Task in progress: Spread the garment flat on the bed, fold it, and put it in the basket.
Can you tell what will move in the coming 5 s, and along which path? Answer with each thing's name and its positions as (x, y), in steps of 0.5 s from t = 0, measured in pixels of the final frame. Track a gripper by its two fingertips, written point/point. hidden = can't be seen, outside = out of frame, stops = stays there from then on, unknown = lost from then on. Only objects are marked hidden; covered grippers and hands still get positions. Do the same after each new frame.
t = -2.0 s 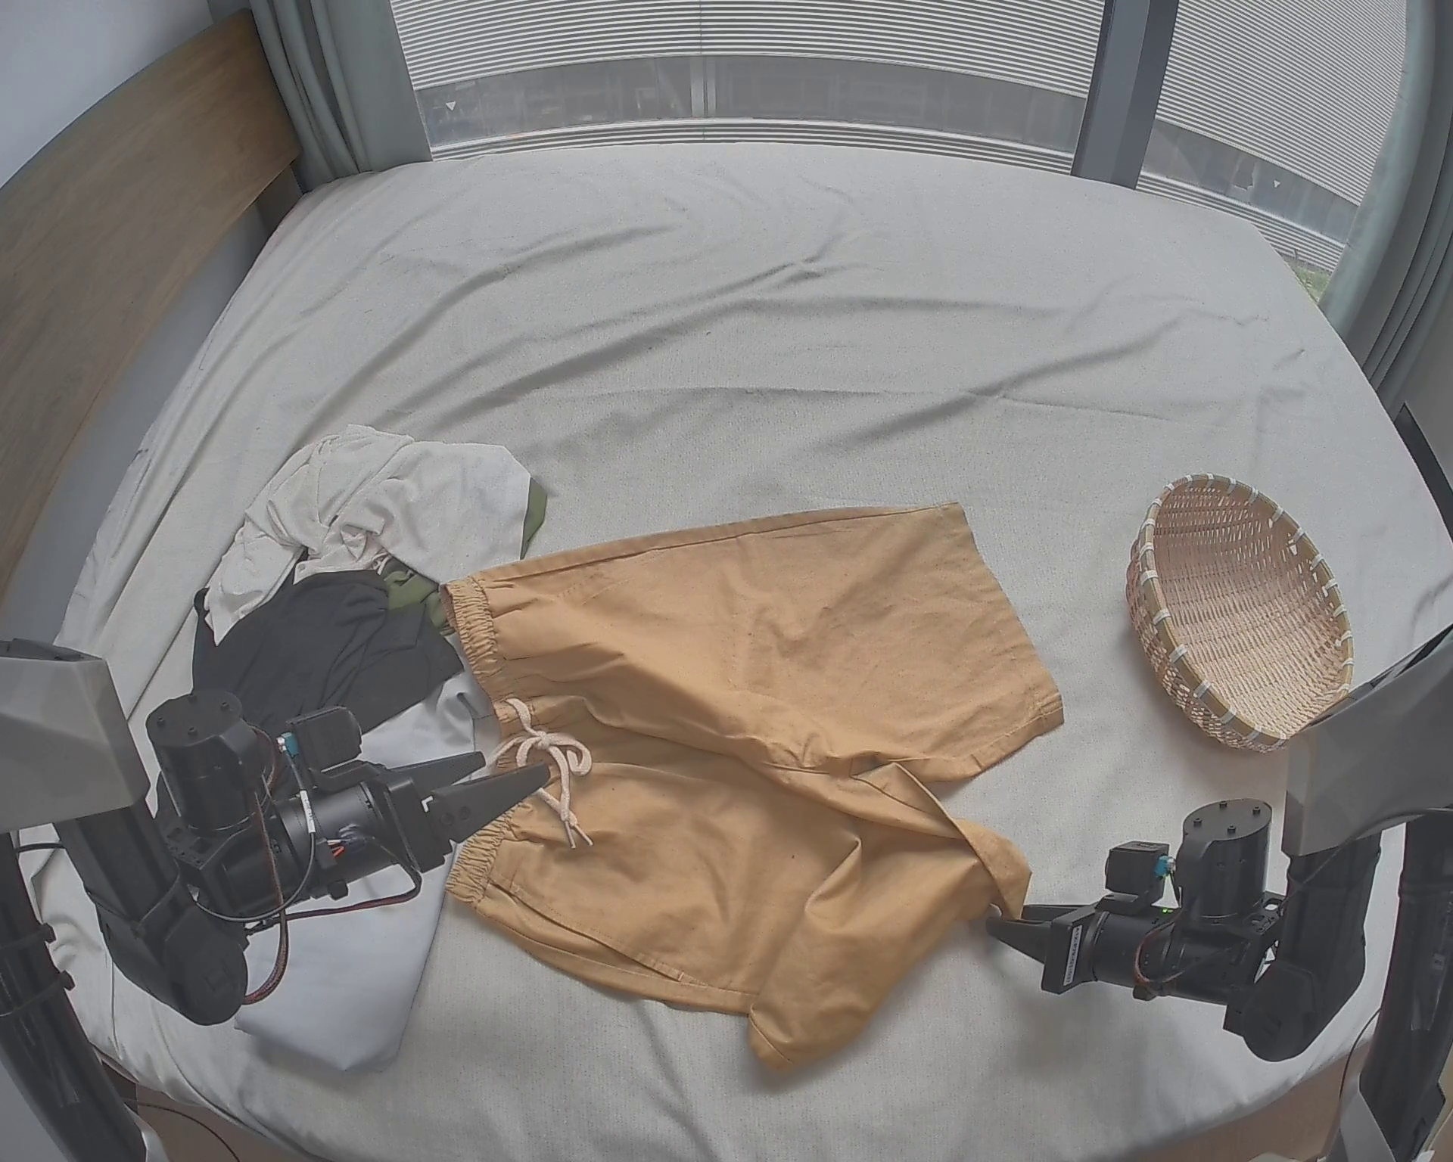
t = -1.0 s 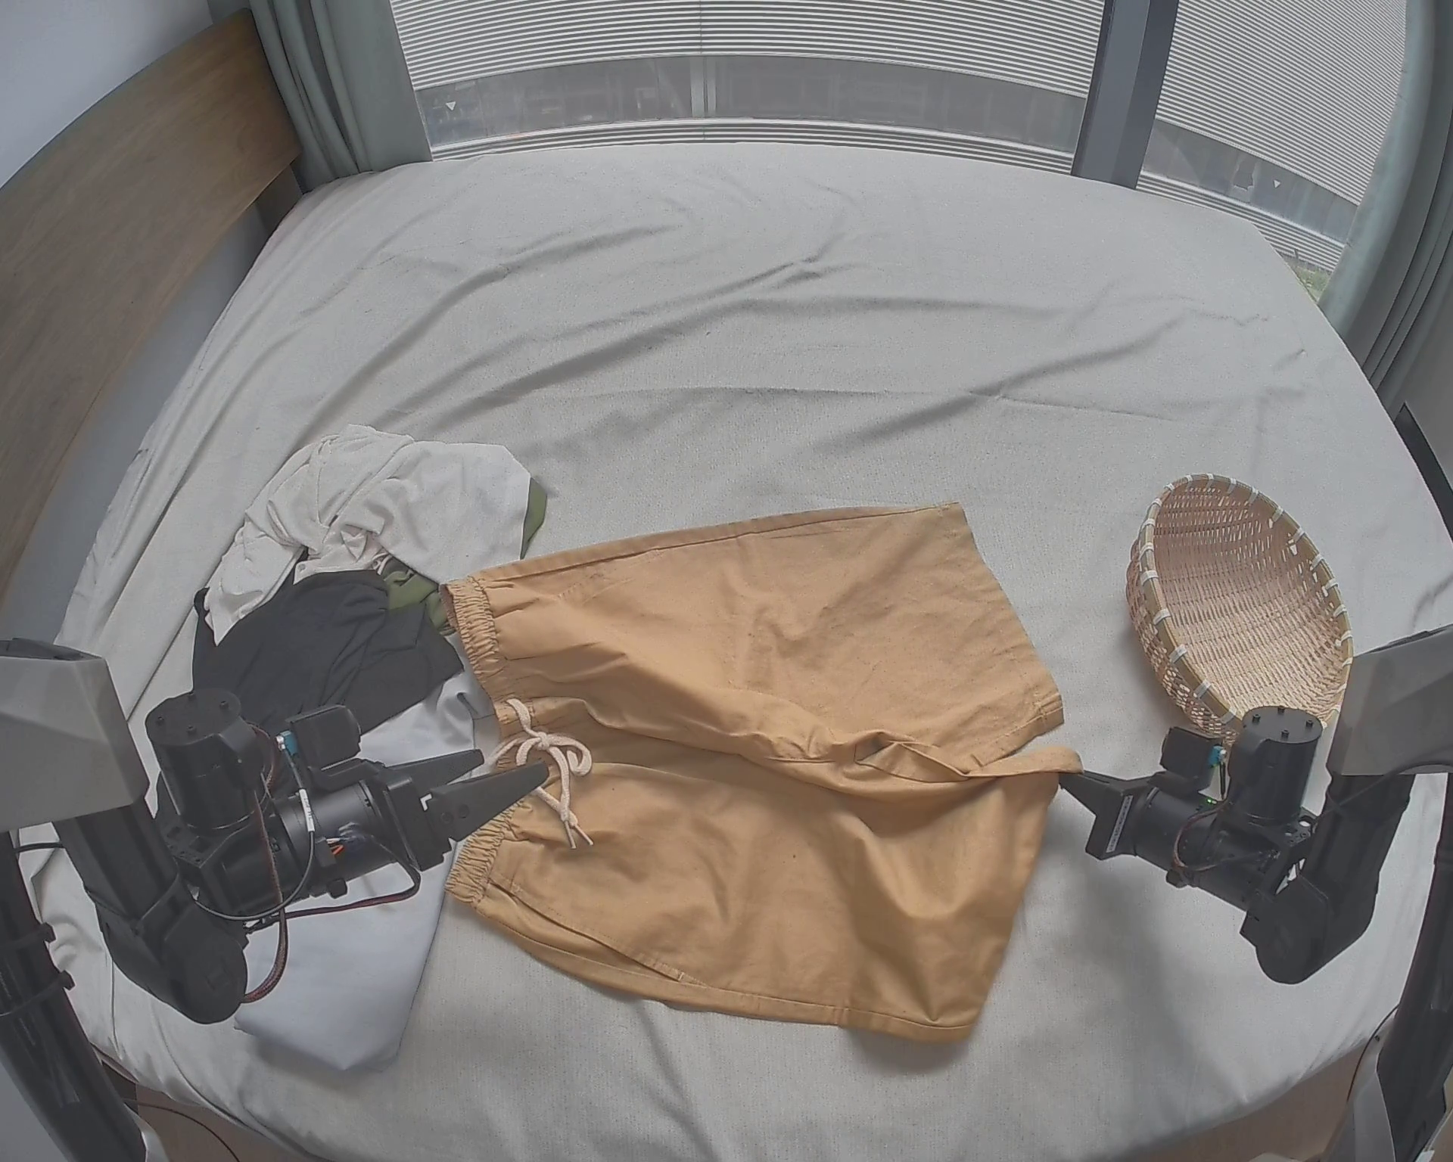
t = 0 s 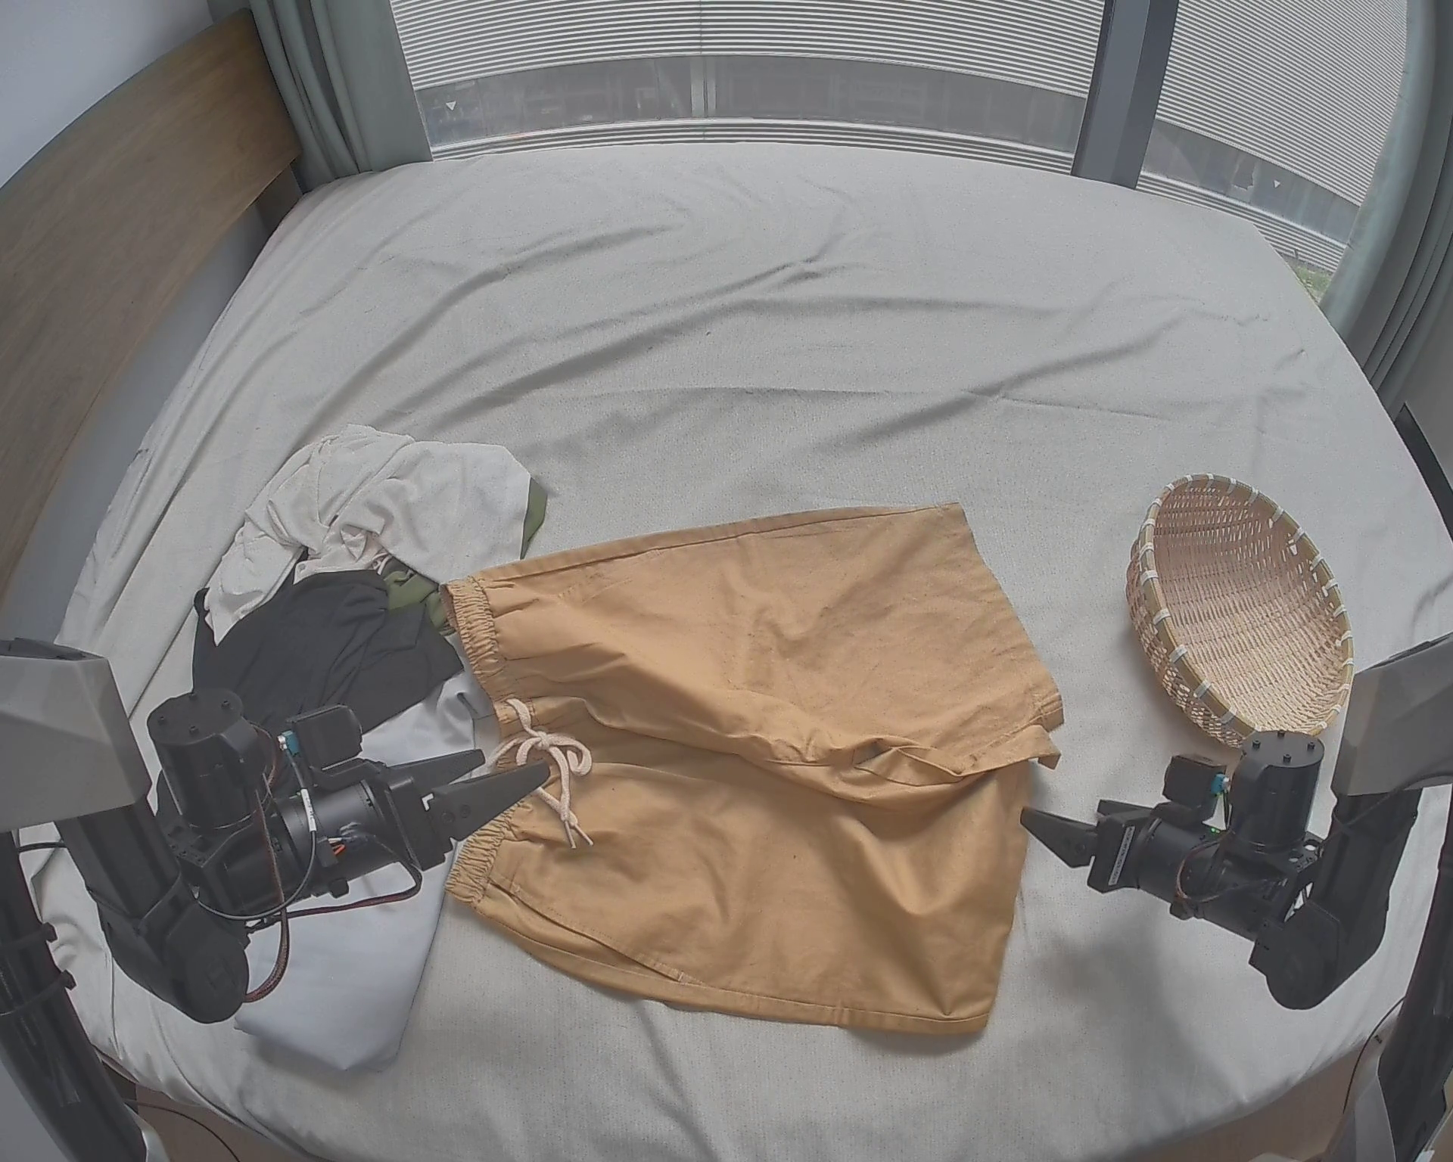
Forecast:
robot's left gripper: (481, 754)/(542, 768) (479, 750)/(540, 765) (474, 747)/(536, 761) (475, 747)/(536, 761) (475, 746)/(537, 760) (474, 745)/(535, 759) (472, 740)/(534, 754) (471, 738)/(532, 752) (461, 734)/(521, 746) stops
robot's right gripper: (1028, 815)/(1104, 807) (974, 905)/(1051, 892) (892, 955)/(962, 950) (896, 946)/(951, 954) (965, 901)/(996, 919) (1043, 825)/(1064, 854) (1047, 846)/(1088, 867) (995, 884)/(1047, 903) (949, 884)/(997, 915) (982, 874)/(1013, 913) (1089, 809)/(1093, 865)

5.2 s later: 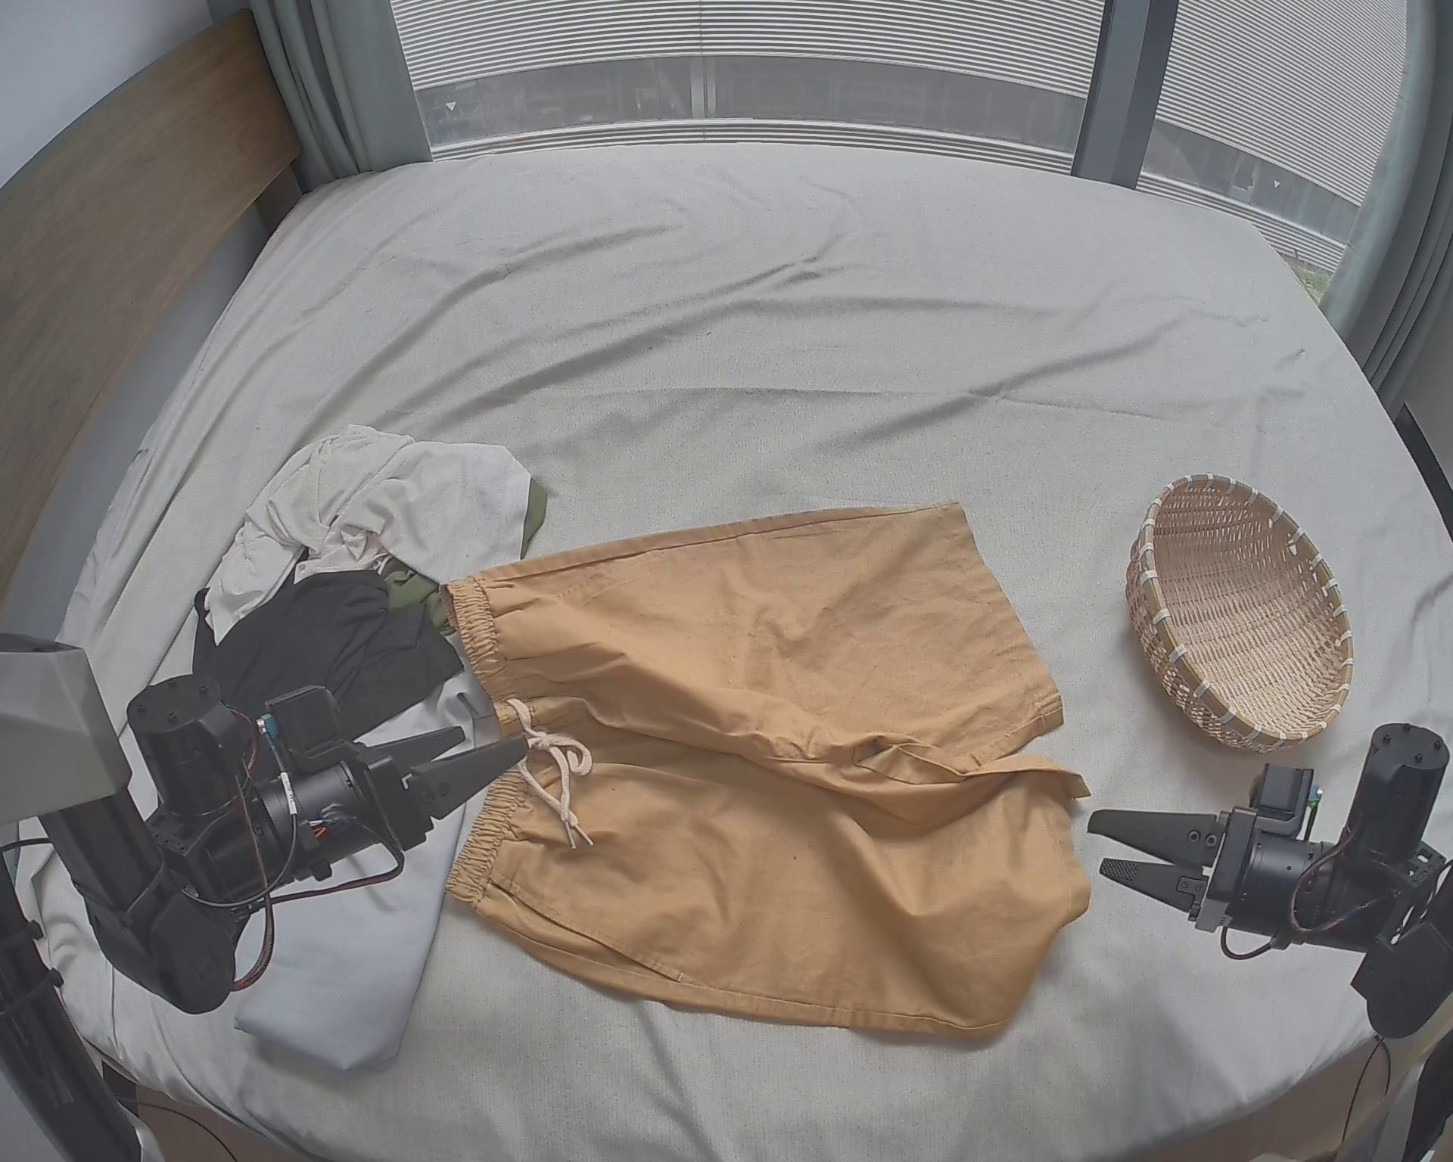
robot's left gripper: (460, 731)/(521, 743) (458, 728)/(519, 740) (458, 727)/(518, 740) (457, 727)/(517, 739) (451, 725)/(511, 736) (450, 724)/(510, 735) (440, 725)/(499, 735) (438, 791)/(498, 800) (429, 895)/(494, 892) (450, 884)/(511, 876) (489, 870)/(495, 870)
robot's right gripper: (1092, 825)/(1107, 860) (1022, 894)/(1077, 899) (947, 916)/(1004, 916) (946, 1011)/(1007, 1004) (973, 1011)/(1026, 1010) (1075, 980)/(1114, 990) (1110, 817)/(1154, 837) (1079, 794)/(1136, 790) (1074, 822)/(1132, 813) (1080, 824)/(1138, 814) (1053, 934)/(1115, 913)

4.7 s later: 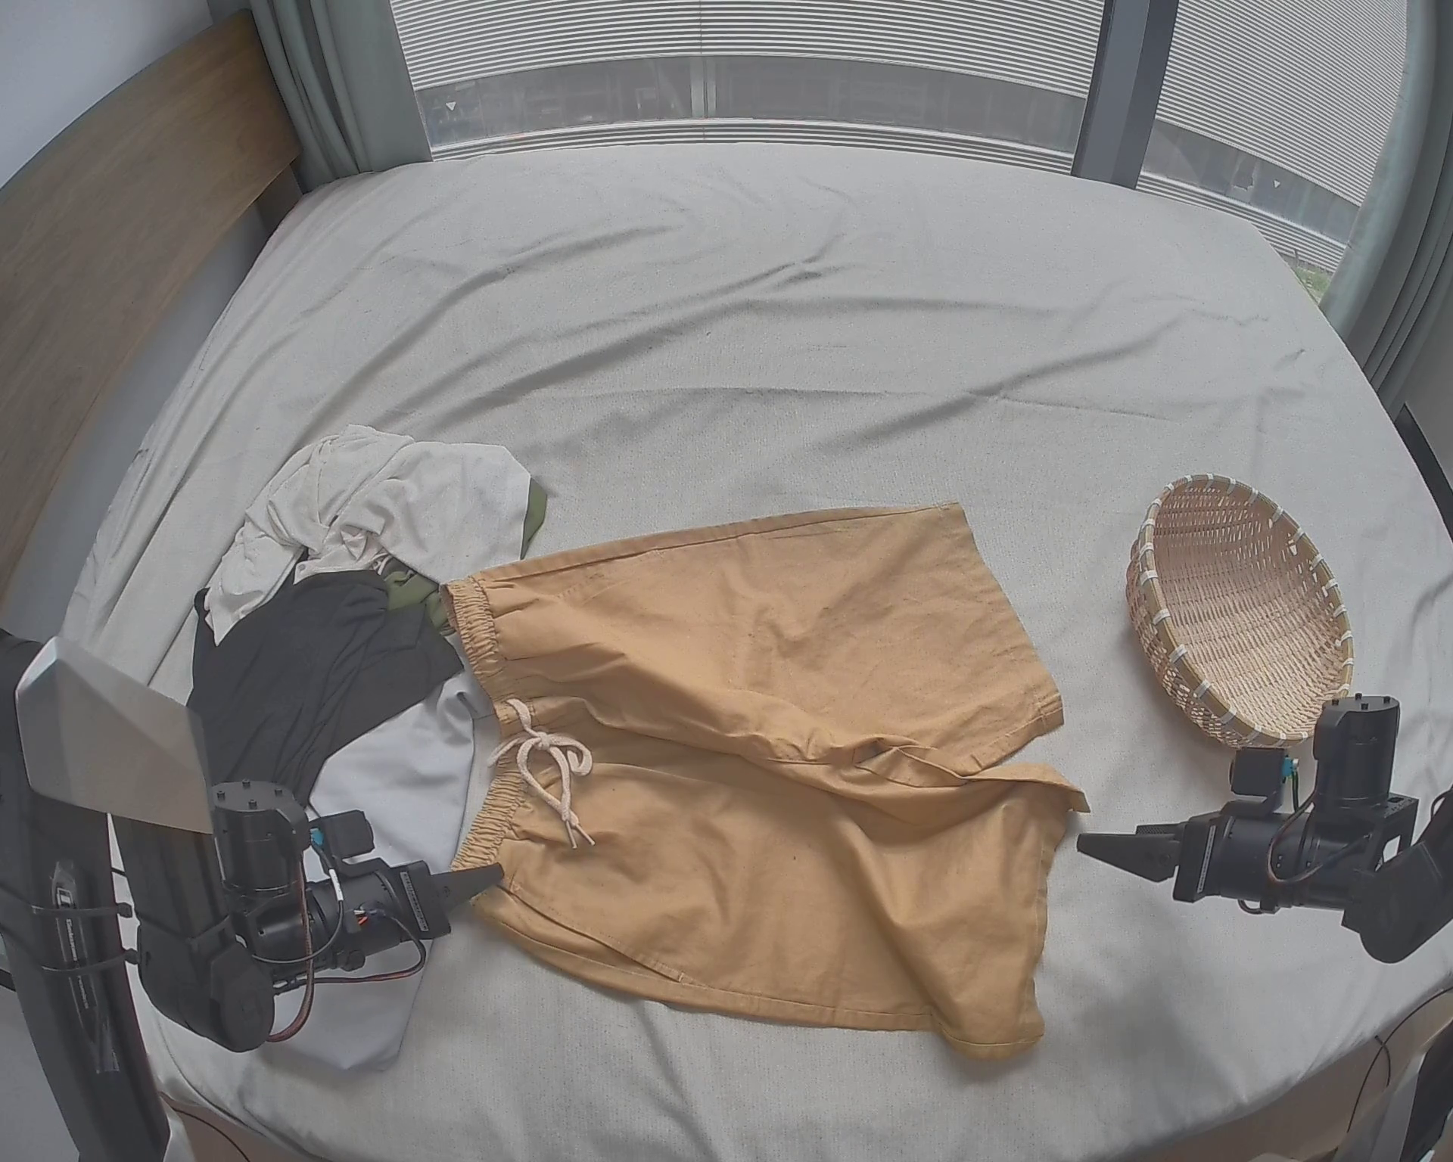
tan drawstring shorts: (776, 769) (779, 769) (779, 769) (780, 769) (776, 786) (772, 804) stops
robot's left gripper: (479, 873)/(496, 871) (490, 869)/(495, 868) (488, 860)/(494, 860) (487, 858)/(493, 858) (455, 890)/(460, 889) (458, 954)/(463, 954) (440, 970)/(464, 972) (410, 908)/(474, 904) stops
robot's right gripper: (1082, 844)/(1140, 831) (1025, 976)/(1091, 950) (988, 1040)/(1059, 1010) (1017, 1020)/(1020, 1018) (1048, 1039)/(1051, 1038) (1055, 1065)/(1058, 1063) (1047, 1069)/(1070, 1058) (1064, 892)/(1139, 876) (1035, 816)/(1111, 810) (1053, 827)/(1129, 821) (1080, 825)/(1085, 825)

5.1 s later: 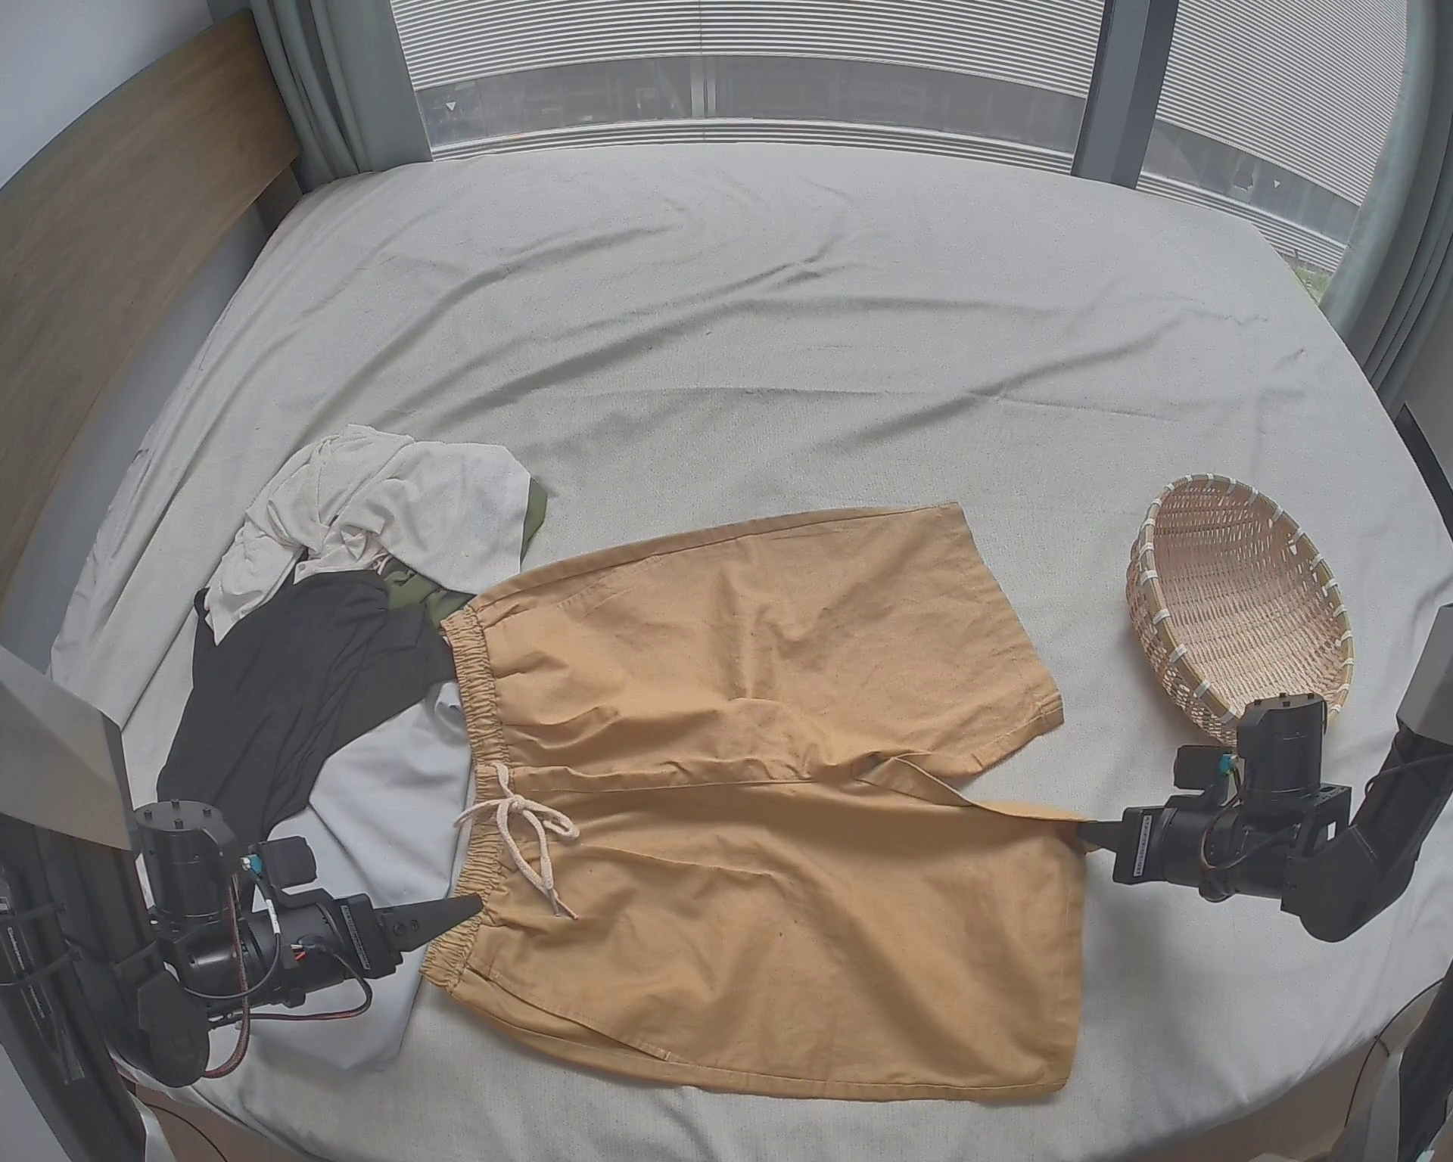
robot's left gripper: (412, 910)/(477, 904) (416, 913)/(481, 908) (418, 925)/(484, 919) (445, 957)/(515, 953) (470, 963)/(490, 962) (474, 961)/(480, 961) (474, 960)/(479, 960) (474, 959)/(479, 959) (470, 942)/(475, 941) (457, 991)/(462, 990) (447, 967)/(452, 967)
robot's right gripper: (1085, 817)/(1089, 816) (1098, 764)/(1102, 764) (1070, 747)/(1136, 752) (1084, 779)/(1156, 777) (1096, 816)/(1168, 810) (1073, 964)/(1148, 942) (1032, 1028)/(1109, 1003) (1050, 1031)/(1057, 1029) (1072, 1043)/(1077, 1041) (1076, 1064)/(1081, 1062) (1083, 1054)/(1088, 1052)

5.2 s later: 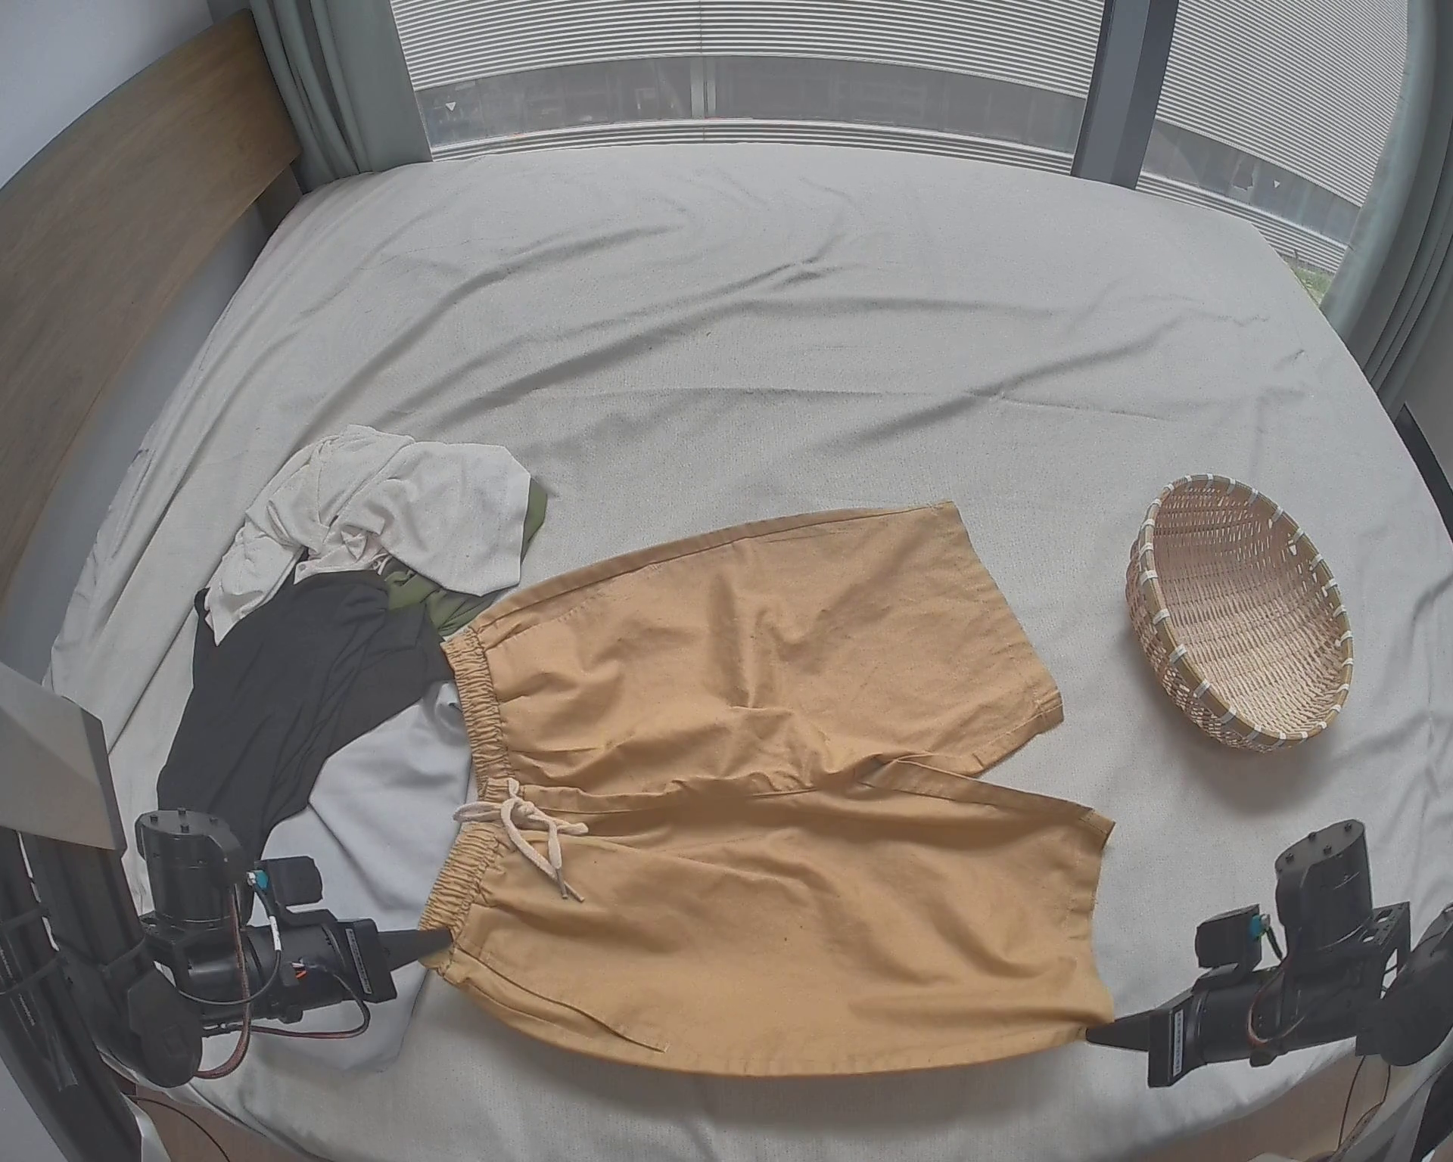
tan drawstring shorts: (779, 803) (763, 769) (763, 729) (788, 692) (782, 678) (778, 667) (774, 665) stops
robot's left gripper: (440, 930)/(445, 930) (429, 859)/(433, 859) (410, 787)/(414, 786) (407, 746)/(411, 744) (413, 718)/(417, 715) (415, 681)/(419, 678) (424, 675)/(427, 672) (423, 666)/(427, 663) (425, 664)/(432, 659) (393, 659)/(443, 609) (395, 670)/(445, 621)
robot's right gripper: (1093, 1017)/(1097, 1015) (1083, 855)/(1086, 854) (1093, 751)/(1096, 752) (1105, 628)/(1108, 629) (1082, 553)/(1086, 555) (1063, 499)/(1066, 501) (1045, 507)/(1048, 509) (1035, 501)/(1038, 503) (1027, 497)/(1033, 501) (996, 467)/(1061, 501) (976, 513)/(1039, 560)

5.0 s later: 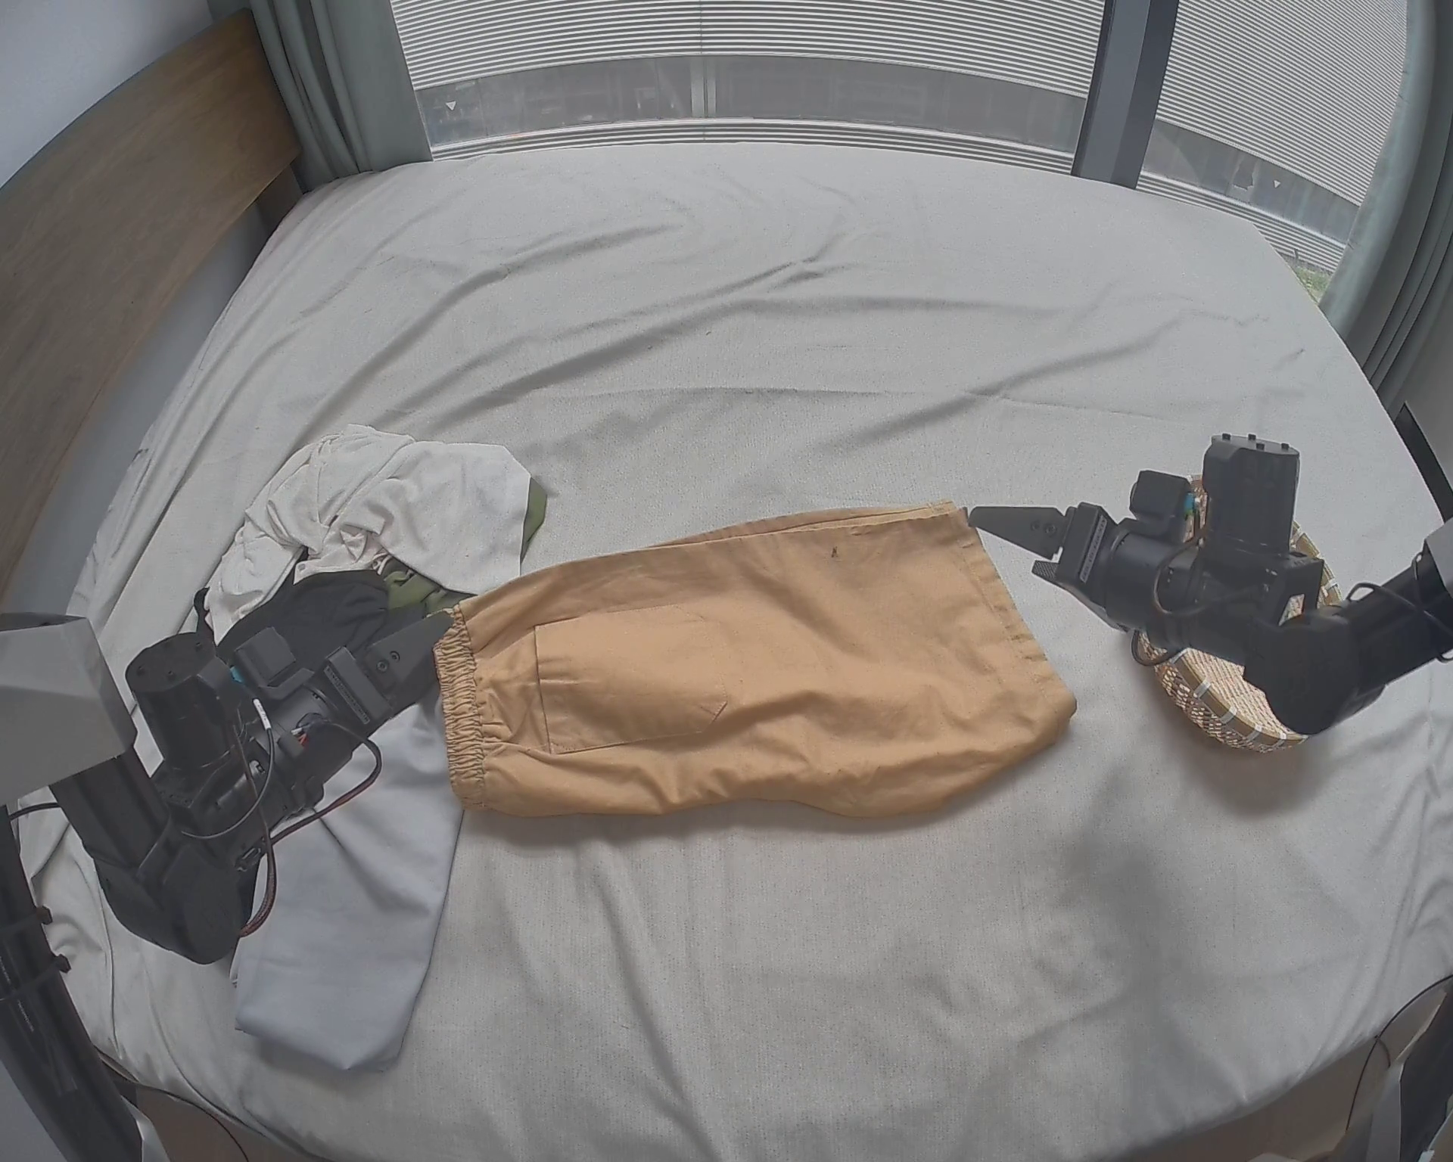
tan drawstring shorts: (765, 672) (765, 672) (765, 672) (765, 672) (765, 672) (765, 672) (766, 676) (776, 698) (787, 721) stops
robot's left gripper: (395, 671)/(445, 623) (404, 717)/(465, 691) (407, 725)/(469, 702) (407, 725)/(469, 702) (408, 726)/(470, 703) (409, 727)/(472, 704) (409, 726)/(471, 704) (410, 731)/(473, 708) (428, 746)/(492, 725) (440, 759)/(505, 739) (444, 773)/(510, 753)
robot's right gripper: (977, 519)/(1039, 567) (1021, 609)/(1070, 643) (997, 713)/(1050, 739) (979, 742)/(1033, 769) (962, 694)/(1010, 721) (940, 690)/(985, 720) (945, 731)/(948, 733) (965, 769)/(969, 770) (1018, 864)/(1022, 864) (1048, 864)/(1051, 864) (1084, 840)/(1146, 846)

